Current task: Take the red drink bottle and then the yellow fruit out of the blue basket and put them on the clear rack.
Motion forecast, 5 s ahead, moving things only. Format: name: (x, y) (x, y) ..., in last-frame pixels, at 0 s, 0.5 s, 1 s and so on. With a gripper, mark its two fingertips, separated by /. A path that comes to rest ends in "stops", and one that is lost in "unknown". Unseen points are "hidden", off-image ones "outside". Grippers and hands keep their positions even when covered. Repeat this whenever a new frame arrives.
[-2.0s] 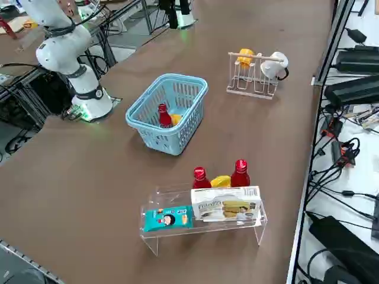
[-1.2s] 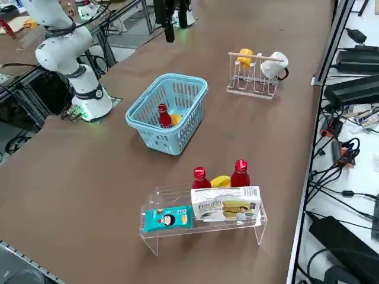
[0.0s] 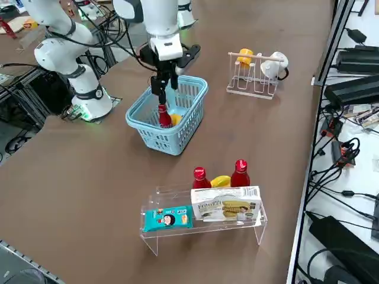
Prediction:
red cola bottle: (165, 120) (165, 120) (165, 120) (165, 120) (165, 121) (165, 116) (162, 99) (152, 109) (133, 146) (135, 161) (144, 167)
gripper: (163, 103)/(175, 89) (160, 113)/(172, 99) (157, 116)/(169, 103) (157, 119)/(168, 106) (158, 119)/(166, 109) (159, 117)/(164, 112) (155, 94)/(161, 88) (139, 82)/(146, 76) (118, 127)/(124, 119) (120, 165)/(125, 155) (132, 160)/(135, 150)

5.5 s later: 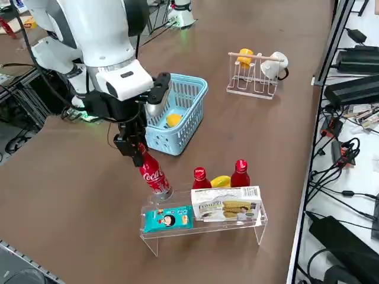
red cola bottle: (153, 174) (159, 179) (163, 182) (166, 184) (169, 186) (169, 187) stops
gripper: (140, 164)/(144, 154) (147, 170)/(150, 160) (153, 176)/(156, 166) (157, 179)/(159, 169) (159, 180)/(161, 170) (157, 183)/(163, 159) (159, 156)/(165, 131) (170, 105)/(180, 86) (166, 103)/(178, 88) (169, 111)/(180, 98) (172, 119)/(183, 106)

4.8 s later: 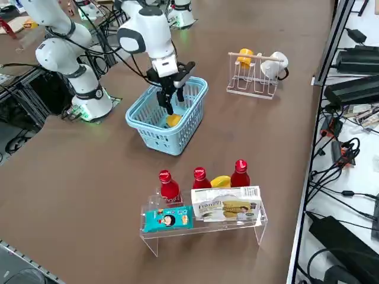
yellow lemon: (174, 120) (174, 120) (174, 120) (174, 120) (174, 120) (174, 120) (175, 120) (172, 105) (169, 90) (170, 101) (176, 137)
gripper: (171, 114)/(182, 101) (172, 120)/(183, 108) (171, 123)/(182, 111) (171, 125)/(182, 113) (171, 128)/(182, 116) (171, 130)/(182, 118) (173, 128)/(183, 118) (170, 114)/(181, 104) (161, 93)/(173, 83) (175, 110)/(181, 99) (192, 155)/(190, 141)

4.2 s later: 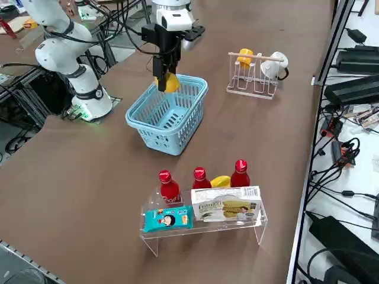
yellow lemon: (168, 82) (173, 119) (178, 156) (181, 177) (181, 183) (180, 187) (179, 190) stops
gripper: (163, 93)/(173, 83) (191, 138)/(192, 125) (191, 171)/(187, 157) (186, 189)/(181, 174) (185, 194)/(179, 179) (185, 195)/(179, 178) (192, 188)/(187, 170) (202, 146)/(205, 127) (194, 91)/(201, 72) (187, 54)/(197, 38) (179, 37)/(191, 24)

